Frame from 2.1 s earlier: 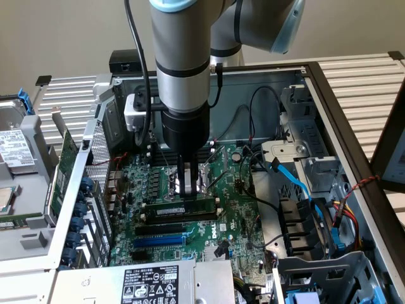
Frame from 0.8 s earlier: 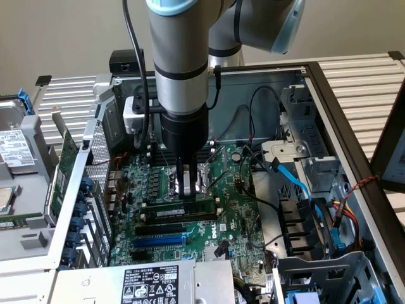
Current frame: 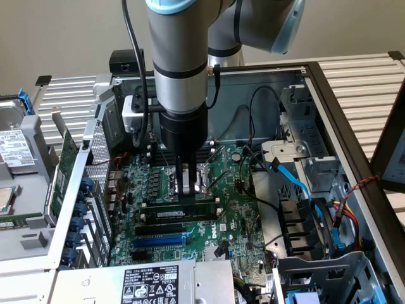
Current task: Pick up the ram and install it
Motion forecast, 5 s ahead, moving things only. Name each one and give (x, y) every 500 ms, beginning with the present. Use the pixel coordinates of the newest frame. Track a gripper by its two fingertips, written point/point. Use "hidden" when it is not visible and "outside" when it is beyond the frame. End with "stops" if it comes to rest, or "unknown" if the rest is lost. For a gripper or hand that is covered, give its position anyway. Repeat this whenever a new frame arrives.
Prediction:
black robot gripper: (188, 215)/(188, 208) (188, 214)/(188, 206) (188, 212)/(188, 204) (188, 210)/(188, 204) (187, 209)/(187, 205) (186, 208)/(186, 205) (184, 206)/(184, 203) (183, 204)/(183, 201) stops

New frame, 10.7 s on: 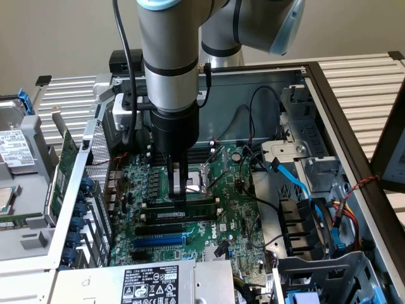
black robot gripper: (180, 209)/(180, 206) (180, 210)/(180, 206) (180, 210)/(180, 207) (180, 210)/(180, 207) (179, 208)/(179, 205) (178, 205)/(178, 201) (178, 203)/(178, 200) stops

